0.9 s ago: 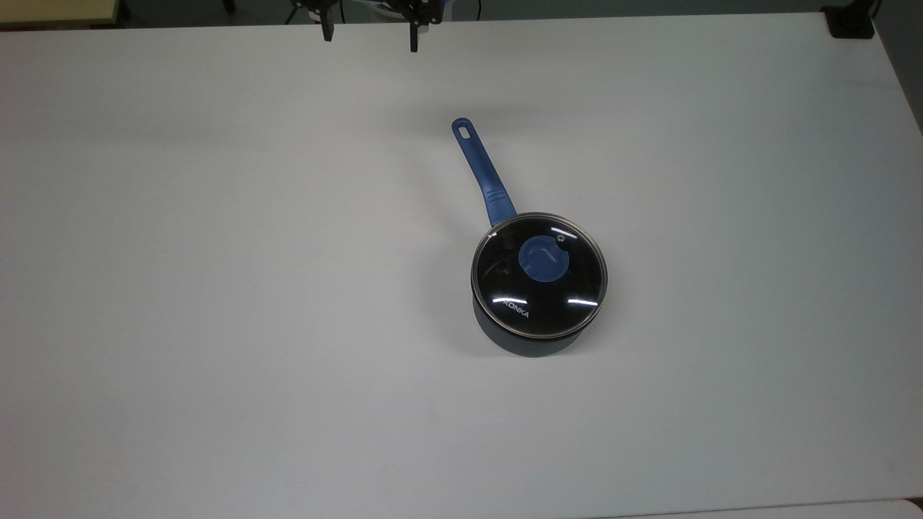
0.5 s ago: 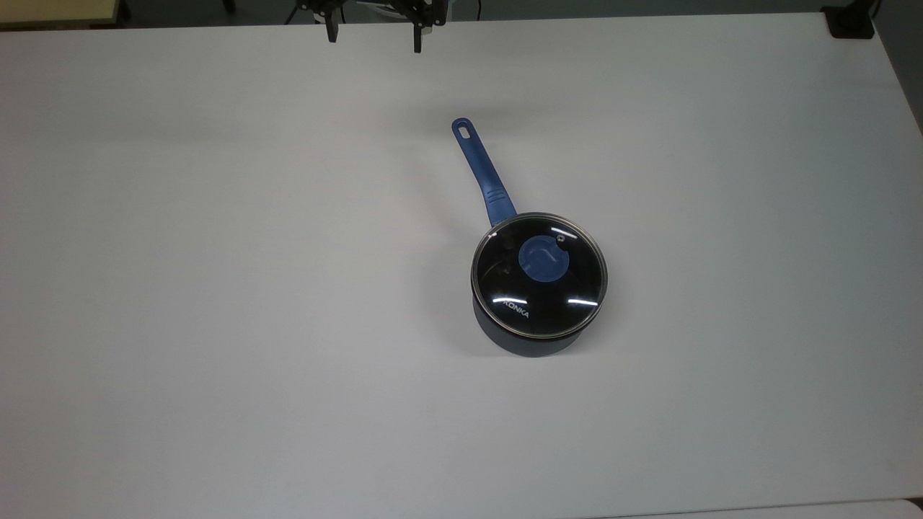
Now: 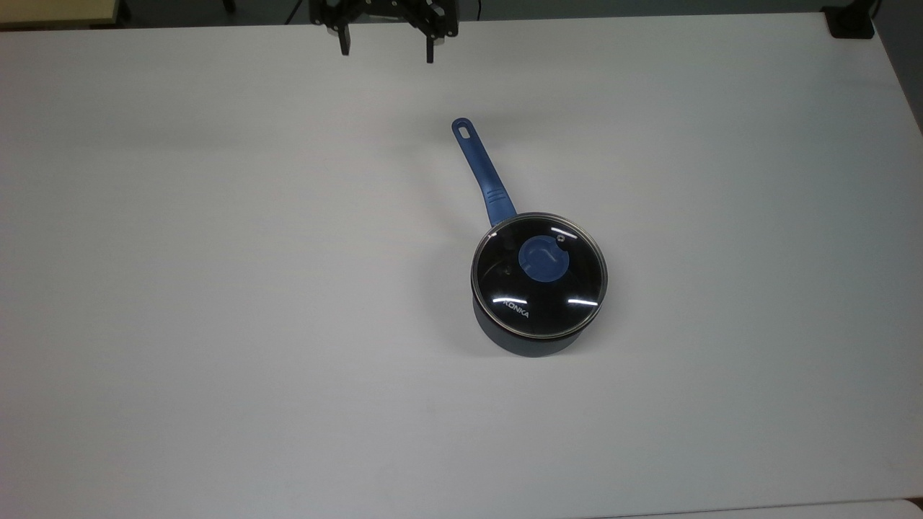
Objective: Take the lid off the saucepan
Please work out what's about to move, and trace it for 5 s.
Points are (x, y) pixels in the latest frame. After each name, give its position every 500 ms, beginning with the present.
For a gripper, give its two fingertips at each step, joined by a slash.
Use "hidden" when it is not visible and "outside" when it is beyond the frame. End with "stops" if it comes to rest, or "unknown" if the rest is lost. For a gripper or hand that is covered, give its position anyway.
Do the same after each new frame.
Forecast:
glass lid with blue knob: (539, 272) (539, 272) (539, 272) (539, 272) (539, 272) (542, 272) (549, 269) (528, 261) (437, 259) (348, 235) (344, 200)
gripper: (349, 50)/(426, 57) (402, 144)/(477, 137) (470, 214)/(543, 200) (518, 253)/(587, 235) (519, 270)/(578, 254) (524, 284)/(574, 270) (534, 284)/(572, 275) (521, 276)/(560, 268) (414, 272)/(455, 268) (307, 249)/(346, 245) (321, 197)/(356, 192)

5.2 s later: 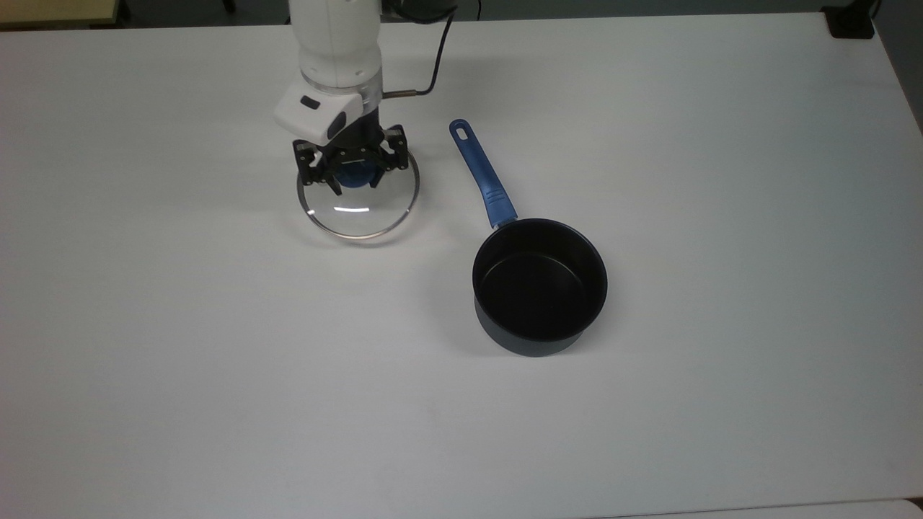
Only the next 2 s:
glass lid with blue knob: (358, 183) (376, 214) (369, 222) stops
gripper: (338, 194)/(373, 189) (354, 221)/(390, 217) (335, 220)/(398, 213) (334, 126)/(406, 128) (353, 54)/(430, 64)

